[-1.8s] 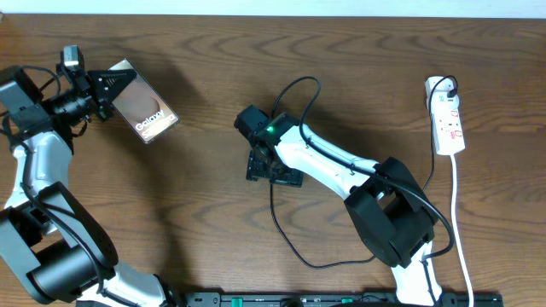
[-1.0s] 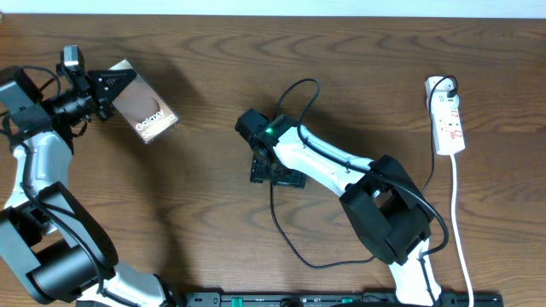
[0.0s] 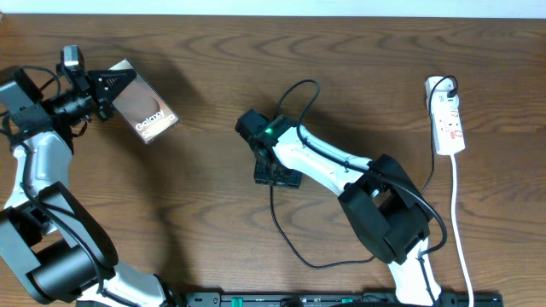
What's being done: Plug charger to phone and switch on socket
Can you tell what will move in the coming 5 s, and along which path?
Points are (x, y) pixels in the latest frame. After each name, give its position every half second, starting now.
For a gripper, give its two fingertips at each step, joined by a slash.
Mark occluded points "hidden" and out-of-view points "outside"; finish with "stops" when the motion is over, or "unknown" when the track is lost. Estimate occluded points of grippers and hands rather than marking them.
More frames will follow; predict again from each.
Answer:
black charger cable: (374, 256) (374, 256) (374, 256) (374, 256) (374, 256) (374, 256) (374, 256) (377, 258) (388, 266) (387, 271) (376, 257)
robot's right gripper: (269, 180)/(289, 183) (271, 181)/(286, 184) (271, 186)/(280, 187) (270, 185)/(280, 186) (270, 184)/(279, 185) (274, 183)/(278, 184) (276, 183)/(276, 183) (278, 182)/(278, 182) (292, 198)/(292, 198) (287, 208)/(287, 208) (282, 216)/(282, 216)

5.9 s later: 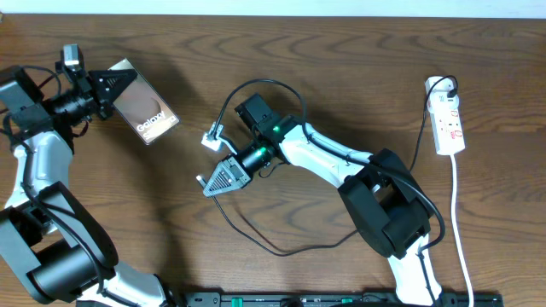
Galaxy smartphone: (142, 101) (156, 101) (167, 101) (177, 101) stops
black charger cable: (355, 231) (356, 222) (356, 218) (354, 217) stops
robot's left gripper: (136, 74)/(135, 74) (151, 73)/(151, 73) (174, 73)/(174, 73) (177, 73)/(177, 73) stops
robot's right gripper: (206, 192)/(206, 192) (207, 164)/(207, 164) (209, 156)/(209, 156) (206, 157)/(206, 157) (205, 162)/(205, 162) (208, 167)/(208, 167) (206, 164)/(206, 164) (205, 163)/(205, 163) (206, 160)/(206, 160) (204, 156)/(204, 156) (204, 155)/(204, 155)

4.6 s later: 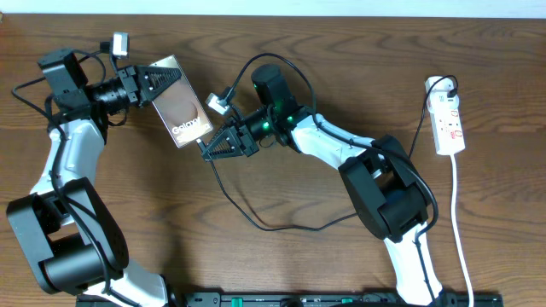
Galaxy smartphone: (178, 101) (178, 101) (178, 101) (179, 101) (182, 101) (182, 100) (182, 99) (182, 99) (181, 100) (181, 102) (167, 123)
robot's left gripper: (179, 73)/(179, 73) (179, 73)/(179, 73) (179, 73)/(179, 73) (179, 73)/(179, 73) (184, 73)/(184, 73) (184, 73)/(184, 73) (184, 73)/(184, 73) (183, 71)/(183, 71) (188, 74)/(188, 74) (187, 72)/(187, 72) (160, 102)/(161, 101)
robot's right gripper: (204, 155)/(204, 155) (204, 155)/(204, 155) (204, 155)/(204, 155) (204, 155)/(204, 155) (204, 155)/(204, 155) (203, 154)/(203, 154) (202, 151)/(202, 151) (204, 143)/(204, 143) (206, 131)/(209, 126) (206, 130)/(210, 123) (222, 116)/(225, 111)

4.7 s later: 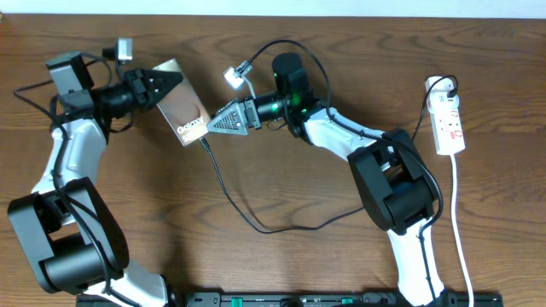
Galaxy smartphone: (181, 102) (167, 131) (168, 149) (167, 156) (165, 159) (168, 161) (174, 161) (180, 161) (184, 162) stops
black charger cable: (352, 212) (347, 216) (346, 221) (346, 223) (346, 223) (347, 225) (350, 227) (354, 229) (358, 232) stops
robot's left gripper: (178, 77)/(178, 77) (156, 110)/(157, 109) (162, 131)/(162, 130) (159, 142)/(160, 141) (160, 146)/(161, 145) (163, 149)/(164, 147) (162, 152)/(169, 142) (163, 157)/(172, 143) (165, 165)/(174, 150) (164, 169)/(174, 154) (157, 148)/(168, 135)
robot's right gripper: (210, 126)/(214, 120) (225, 113)/(229, 110) stops

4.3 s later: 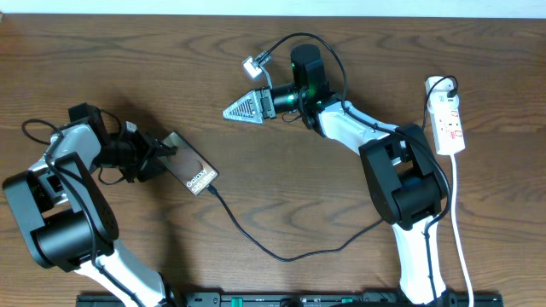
robot's left gripper: (164, 168)/(174, 153) (163, 164)/(173, 150) (151, 131)/(165, 118) (149, 124)/(165, 111) stops
robot's right gripper: (225, 114)/(229, 110) (225, 114)/(229, 110) (225, 113)/(229, 111) (263, 118)/(285, 132) (375, 40)/(416, 50) (494, 54)/(528, 77) (461, 91)/(490, 107) (439, 104)/(465, 114) (429, 101)/(456, 109) stops

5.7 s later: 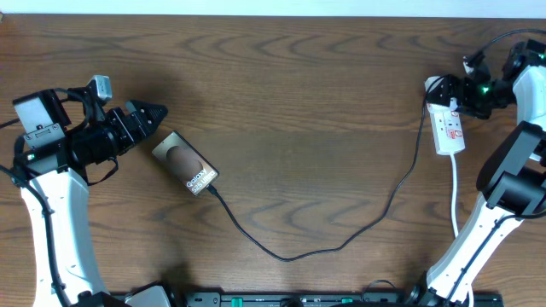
robot's left gripper: (147, 122)/(165, 109) (147, 123)/(166, 110) (147, 126)/(166, 112) (146, 126)/(165, 112) (146, 126)/(166, 112) (147, 127)/(166, 113) (147, 127)/(166, 113) (147, 127)/(166, 113) (147, 128)/(166, 113) (135, 132)/(158, 116) (122, 137)/(148, 120)
robot's right gripper: (427, 99)/(454, 109) (425, 102)/(453, 114) (427, 101)/(456, 112) (426, 100)/(454, 111) (426, 99)/(454, 111) (426, 99)/(453, 111) (425, 99)/(452, 112) (431, 104)/(460, 120) (472, 86)/(509, 107) (489, 62)/(531, 86) (489, 61)/(532, 86)

